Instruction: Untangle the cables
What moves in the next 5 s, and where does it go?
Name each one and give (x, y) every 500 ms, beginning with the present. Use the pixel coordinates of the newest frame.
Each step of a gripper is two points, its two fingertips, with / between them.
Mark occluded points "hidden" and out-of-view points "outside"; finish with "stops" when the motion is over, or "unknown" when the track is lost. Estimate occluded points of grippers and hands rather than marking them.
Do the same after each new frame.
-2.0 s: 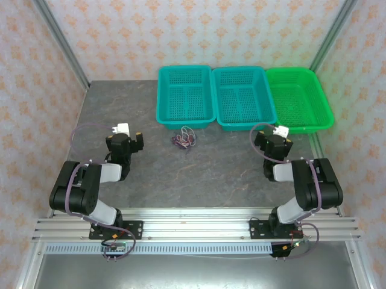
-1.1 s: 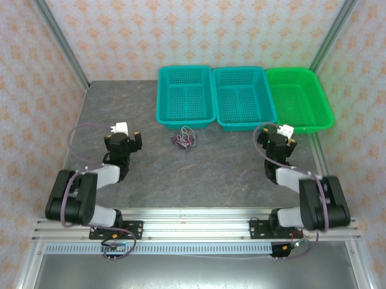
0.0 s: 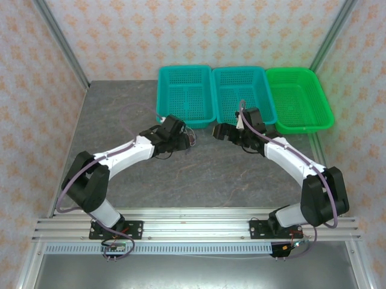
black cable: (182, 141) (182, 141) (182, 141) (183, 141) hidden (185, 137) (188, 142) (193, 142) (193, 140) (195, 145) (189, 153)
black cable: (183, 143) (183, 143) (183, 143) (186, 142) hidden (197, 139) (197, 136) (198, 137) (198, 137) (209, 144) (214, 157)
red cable: (183, 141) (183, 141) (183, 141) (185, 141) hidden (198, 139) (197, 135) (198, 137) (198, 136) (208, 143) (212, 152)
red cable: (184, 140) (184, 140) (184, 140) (186, 140) hidden (198, 139) (198, 135) (199, 137) (198, 136) (208, 143) (212, 152)
white cable: (187, 137) (187, 137) (187, 137) (188, 138) hidden (200, 139) (200, 135) (200, 137) (199, 136) hidden (216, 152)
robot's left gripper: (176, 143)/(186, 141) (170, 139)/(175, 136) (174, 138)/(174, 138) (180, 133)/(180, 133) (178, 130)/(178, 130) (146, 134)/(146, 134) (153, 145)/(160, 142) (180, 141)/(188, 144) (188, 140)/(188, 140) (169, 133)/(169, 133) (146, 141)/(146, 141)
robot's right gripper: (216, 132)/(234, 137) (217, 132)/(234, 138) (216, 132)/(234, 138) (183, 147)/(201, 140) (187, 140)/(190, 139) (202, 143)/(202, 143) (204, 139)/(204, 139) (206, 139)/(206, 139) (205, 138)/(205, 138) (220, 143)/(220, 143) (233, 151)/(233, 151)

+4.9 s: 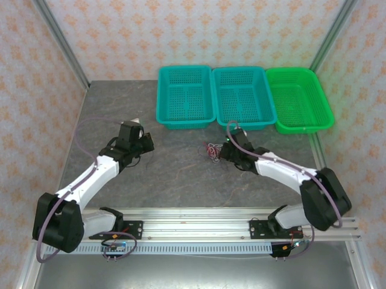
black cable: (188, 152) (194, 159) (186, 160) (178, 158) (173, 157) (173, 159) (176, 156) (175, 154) (177, 154) (179, 154) (200, 150)
black cable: (214, 155) (215, 165) (214, 167) (211, 165) (213, 164) (220, 167) (216, 167) (211, 167) (223, 158) (233, 151) (223, 148)
red cable: (212, 151) (211, 161) (209, 162) (213, 160) (215, 159) (217, 162) (214, 164) (209, 162) (225, 152) (232, 148) (219, 141)
red cable: (212, 151) (213, 161) (210, 162) (214, 160) (220, 159) (227, 162) (223, 165) (220, 166) (230, 154) (234, 148) (221, 142)
white cable: (215, 151) (217, 159) (214, 162) (214, 161) (225, 161) (238, 163) (236, 166) (238, 170) (246, 165) (248, 162) (234, 155)
robot's left gripper: (148, 140)/(148, 140) (156, 146)/(156, 146) (152, 147)/(152, 147) (145, 150)/(145, 150) (128, 153)/(128, 153) (126, 155)/(126, 155) (142, 153)/(142, 153) (142, 151)/(142, 151) (125, 155)/(125, 155) (129, 156)/(132, 155) (162, 144)/(175, 150)
robot's right gripper: (227, 151)/(227, 151) (234, 159)/(243, 162) (210, 148)/(222, 147) (214, 161)/(218, 161) (256, 152)/(256, 152) (288, 161)/(288, 161) (247, 151)/(261, 156) (207, 159)/(223, 152) (231, 148)/(231, 148) (248, 148)/(248, 148) (234, 139)/(234, 139)

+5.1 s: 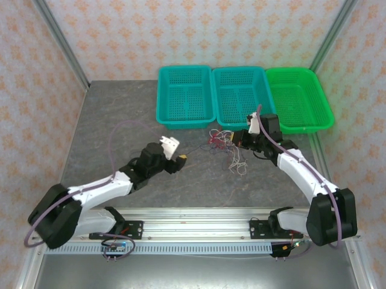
black cable: (203, 149) (210, 144) (194, 140) (167, 153) (164, 155) (159, 155) (152, 153) (151, 151) (150, 159) (159, 158) (179, 154)
black cable: (221, 148) (220, 146) (227, 154) (217, 162) (211, 160) (211, 160) (211, 155) (219, 157) (243, 158) (228, 159) (215, 163)
red cable: (217, 140) (214, 138) (215, 138) (182, 147) (176, 151) (176, 147) (177, 138) (174, 140) (155, 151) (165, 159) (189, 163)
red cable: (219, 141) (217, 140) (219, 141) (195, 151) (188, 155) (187, 150) (196, 140) (221, 140) (276, 146) (217, 151) (207, 152)
white cable: (232, 154) (227, 150) (238, 152) (244, 161) (238, 162) (245, 160) (245, 161) (247, 164) stops
robot's left gripper: (171, 147)/(183, 155) (186, 140)/(195, 148) (171, 129)/(171, 129) (144, 136)/(144, 136) (161, 134)/(161, 134) (169, 128)/(169, 128) (141, 125)/(141, 125) (125, 127)/(125, 127) (130, 131)/(130, 131) (155, 123)/(155, 123) (176, 122)/(176, 122)
robot's right gripper: (233, 137)/(233, 137) (230, 135)/(230, 135) (256, 145)/(256, 145) (277, 154)/(278, 155) (224, 141)/(239, 140) (170, 146)/(184, 135) (194, 139)/(200, 139) (245, 141)/(246, 141) (276, 143)/(276, 144) (240, 133)/(256, 139) (199, 142)/(212, 134)

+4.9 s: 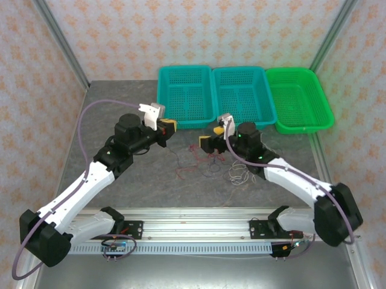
black cable: (179, 154) (179, 155) (178, 155) (176, 155) (165, 151) (157, 148) (157, 127) (160, 92) (175, 99) (184, 103) (187, 105)
red cable: (189, 163) (184, 163) (181, 163) (180, 162) (211, 147) (240, 134) (237, 142) (230, 150) (234, 152) (236, 153) (238, 153)
red cable: (209, 154) (194, 144) (187, 144) (185, 144) (202, 148) (216, 151) stops
robot's left gripper: (175, 122)/(175, 122) (176, 123)/(176, 123) (174, 123)/(174, 124) (174, 125)/(174, 125) (154, 122)/(154, 122) (134, 128)/(134, 128) (145, 101)/(145, 101) (152, 18)/(152, 18) (176, 38)/(176, 38) (164, 69)/(177, 66) (181, 104)/(194, 103)
robot's right gripper: (201, 138)/(214, 130) (186, 154)/(197, 150) (187, 152)/(200, 150) (178, 151)/(186, 150) (201, 140)/(201, 140) (264, 134)/(264, 134) (241, 153)/(241, 153) (241, 154)/(241, 154) (245, 153)/(245, 153) (255, 153)/(257, 155) (262, 137)/(273, 145)

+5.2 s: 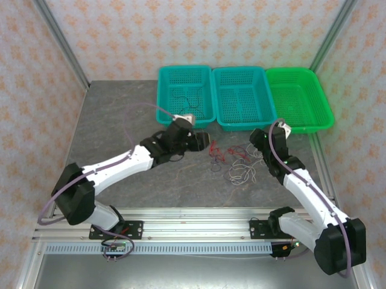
black cable: (220, 162) (220, 162) (220, 162) (215, 158) (207, 153) (200, 151) (201, 150) (213, 147) (217, 147) (212, 146) (191, 152)
red cable: (238, 153) (238, 153) (238, 153) (238, 153) (240, 151) (244, 146) (240, 144) (236, 141) (236, 140) (240, 140) (247, 144)
red cable: (216, 151) (216, 151) (216, 151) (218, 150) (227, 145) (240, 140) (240, 137) (236, 134) (236, 131) (241, 132) (250, 141)
robot's left gripper: (195, 138)/(207, 137) (211, 162)/(221, 163) (215, 165)/(215, 165) (209, 157)/(209, 157) (180, 139)/(180, 139) (156, 146)/(156, 146) (166, 159)/(176, 160) (199, 149)/(210, 166) (217, 135)/(225, 152) (217, 144)/(218, 144) (191, 131)/(191, 132)
robot's right gripper: (258, 133)/(269, 140) (255, 135)/(266, 142) (246, 136)/(257, 142) (215, 151)/(224, 154) (240, 155)/(243, 157) (256, 153)/(256, 153) (241, 145)/(241, 145) (238, 144)/(238, 144) (237, 143)/(237, 143) (244, 141)/(244, 141) (259, 150)/(259, 150)

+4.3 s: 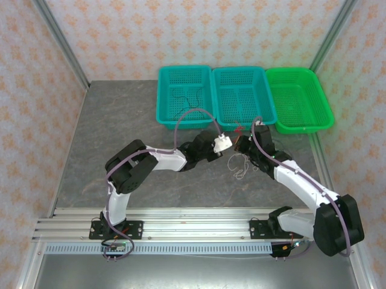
black cable: (220, 144) (198, 150) (177, 156) (162, 146) (172, 92) (186, 70) (189, 98) (189, 93) stops
red cable: (238, 139) (245, 143) (252, 147) (253, 149) (253, 148) (253, 148) (253, 148) (253, 148) (251, 149) (235, 154) (202, 162)
red cable: (238, 129) (247, 138) (256, 147) (258, 152) (260, 149) (260, 149) (260, 149) (260, 149) (256, 150) (238, 155) (205, 161)
white cable: (245, 163) (247, 164) (248, 166) (249, 167) (251, 166) (251, 166) (251, 166) (251, 166) (248, 166) (232, 167) (205, 174)
robot's left gripper: (221, 142)/(221, 142) (203, 134)/(203, 135) (163, 126)/(164, 126) (156, 121)/(156, 121) (159, 48)/(159, 48) (186, 35)/(186, 35) (174, 75)/(190, 75) (159, 61)/(181, 60) (192, 128)/(210, 133) (190, 144)/(204, 146) (181, 148)/(192, 147)
robot's right gripper: (240, 140)/(240, 140) (255, 148)/(255, 148) (270, 156)/(270, 156) (260, 142)/(270, 152) (260, 125)/(274, 139) (259, 127)/(272, 140) (260, 131)/(273, 145) (269, 140)/(283, 156) (260, 150)/(266, 158) (242, 158)/(243, 158) (200, 164)/(202, 165)

